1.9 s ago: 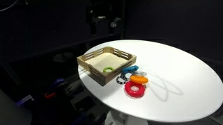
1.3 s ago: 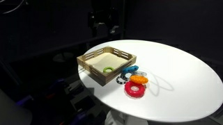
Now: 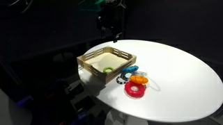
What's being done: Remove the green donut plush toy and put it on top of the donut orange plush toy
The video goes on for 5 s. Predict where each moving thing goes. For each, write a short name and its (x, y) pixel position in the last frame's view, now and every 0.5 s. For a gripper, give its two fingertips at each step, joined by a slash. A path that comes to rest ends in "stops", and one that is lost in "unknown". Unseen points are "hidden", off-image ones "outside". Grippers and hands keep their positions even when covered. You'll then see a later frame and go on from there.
gripper: (115, 43)/(104, 39) (114, 50)/(104, 45) (114, 54)/(105, 49) (113, 58)/(104, 52) (111, 63)/(103, 56) (110, 67)/(102, 60) (109, 70)/(101, 63) (108, 71)/(101, 64) (109, 72)/(101, 65) (109, 74)/(101, 67) (108, 75)/(101, 67)

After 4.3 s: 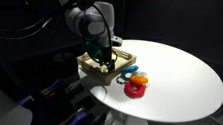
gripper: (109, 74)/(101, 67) (108, 74)/(101, 67) (108, 74)/(102, 68) (109, 73)/(104, 68) (112, 65)/(107, 61) (115, 63)/(107, 56) (114, 64)/(107, 57) (112, 65)/(105, 58) (111, 67)/(104, 60) (111, 67)/(104, 62) (110, 67)/(106, 63)

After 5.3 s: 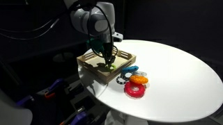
green donut ring toy: (111, 68) (111, 67) (115, 62) (122, 53) (134, 56) (139, 64) (139, 72) (136, 76) stops
gripper: (110, 67)/(107, 64) (109, 66)/(108, 65) (113, 61)/(111, 60) (121, 52)/(119, 51) (132, 56)/(131, 54) (137, 64)/(136, 62) (136, 71)/(135, 69) (135, 74)/(133, 71) (137, 76)/(131, 67) (138, 72)/(130, 63) (132, 62)/(123, 54)

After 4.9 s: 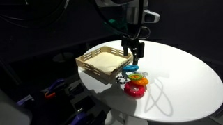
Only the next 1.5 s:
gripper: (134, 65)/(126, 57) (128, 56)/(118, 48) (128, 39)/(116, 33) (127, 19)/(114, 17)

